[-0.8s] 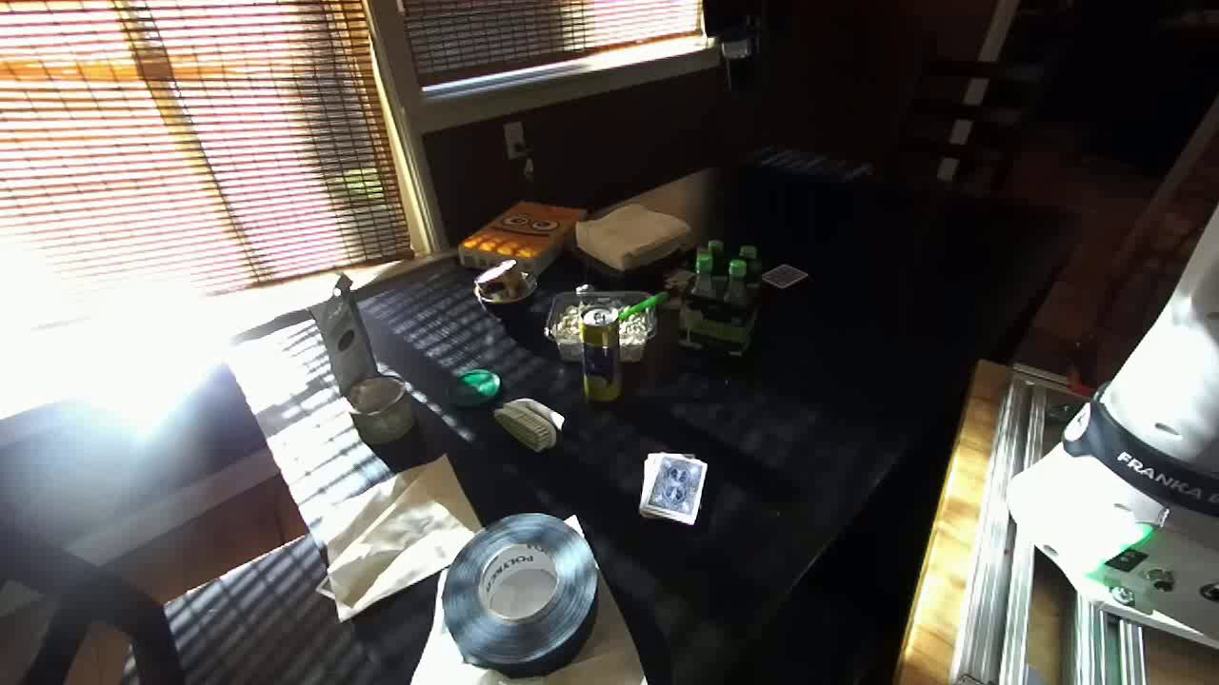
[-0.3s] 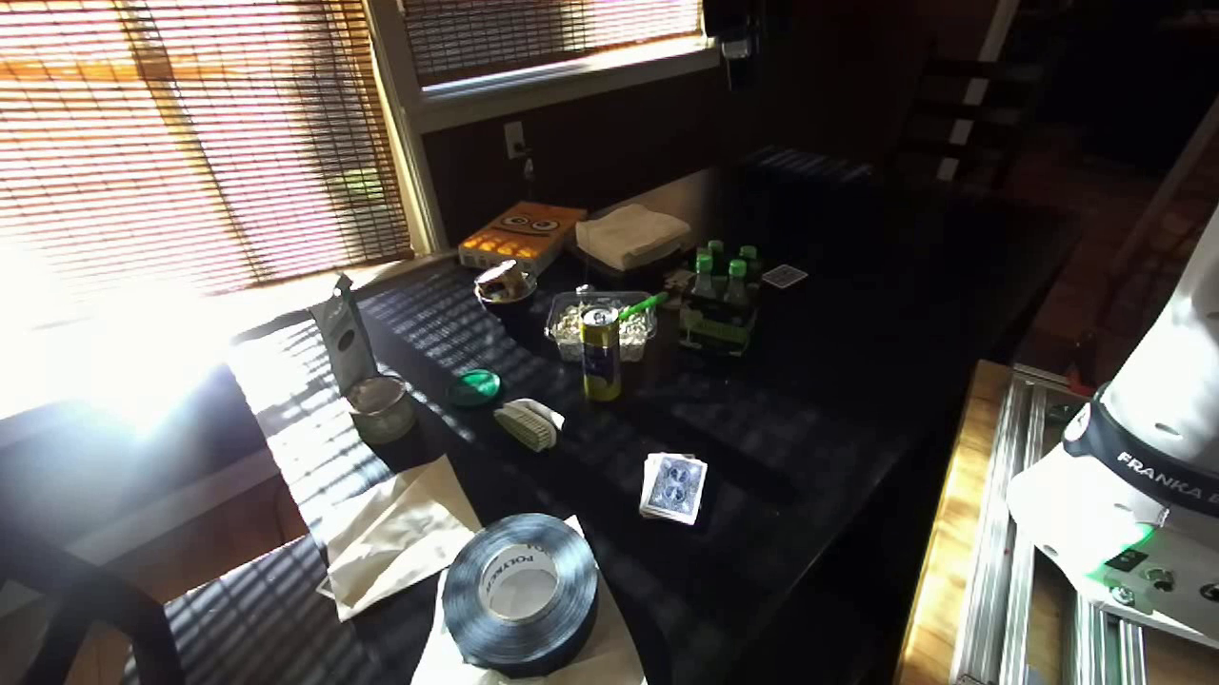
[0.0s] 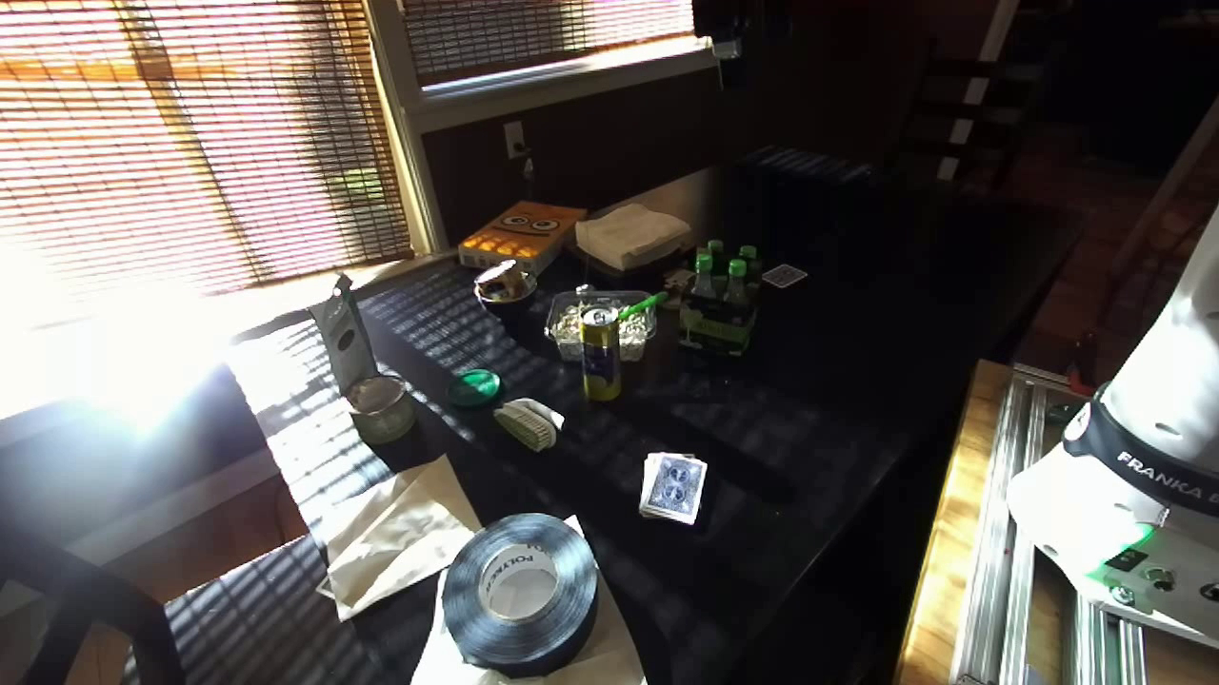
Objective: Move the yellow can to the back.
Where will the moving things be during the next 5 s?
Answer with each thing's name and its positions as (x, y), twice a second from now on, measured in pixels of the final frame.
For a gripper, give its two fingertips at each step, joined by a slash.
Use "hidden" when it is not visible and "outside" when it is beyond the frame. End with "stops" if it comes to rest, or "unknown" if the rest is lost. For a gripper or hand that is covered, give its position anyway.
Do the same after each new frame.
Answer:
yellow drink can: (602, 354) (602, 354) (602, 354) (602, 354) (602, 354) (602, 354) (602, 354) (604, 354) (592, 351) (560, 308) (529, 271)
gripper: (774, 39)/(734, 85) (655, 138)/(596, 179) (627, 216)/(569, 250) (603, 234)/(544, 260) (621, 288)/(567, 309) (628, 311)/(573, 329) (628, 310)/(574, 324) (619, 316)/(583, 326) (612, 314)/(576, 324) (578, 267)/(540, 277) (536, 215)/(499, 228)

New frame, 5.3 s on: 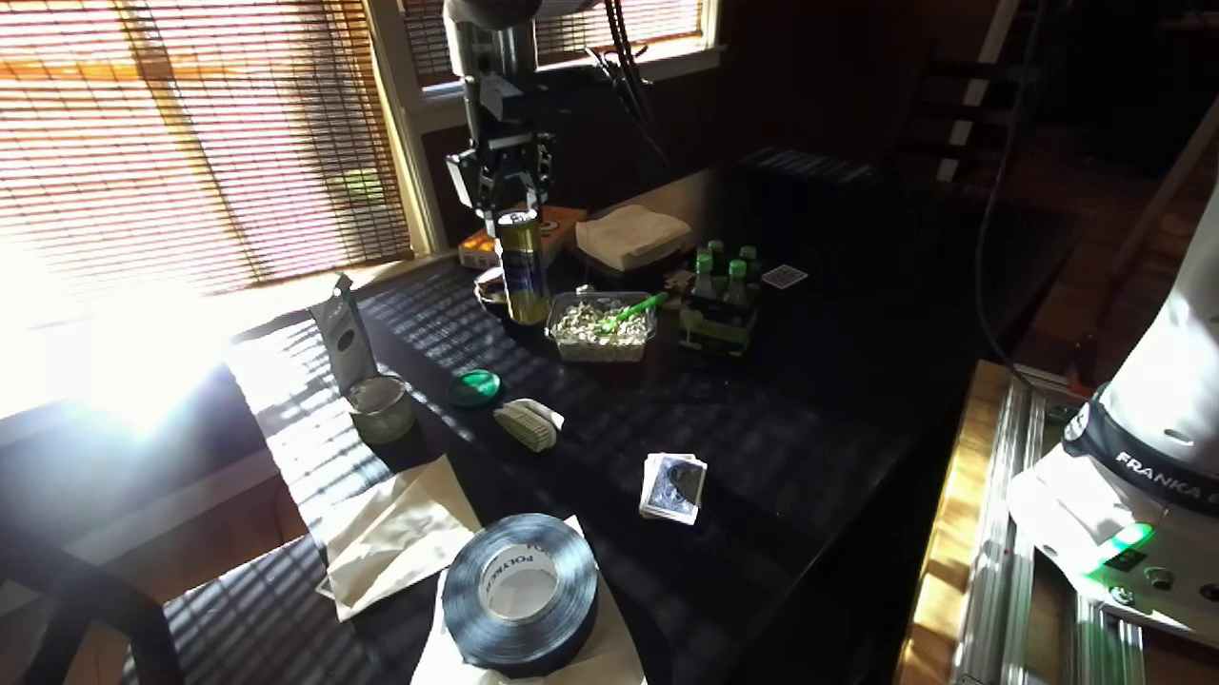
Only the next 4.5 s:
yellow drink can: (522, 268) (522, 269) (488, 245) (464, 261) (454, 276) (460, 294) (465, 307) (468, 309) stops
gripper: (536, 219)/(499, 233) (537, 221)/(500, 235) (498, 198)/(465, 213) (471, 217)/(441, 234) (461, 236)/(432, 254) (468, 257)/(440, 274) (476, 268)/(448, 283) (483, 275)/(456, 289) (485, 272)/(452, 289) (466, 211)/(419, 231)

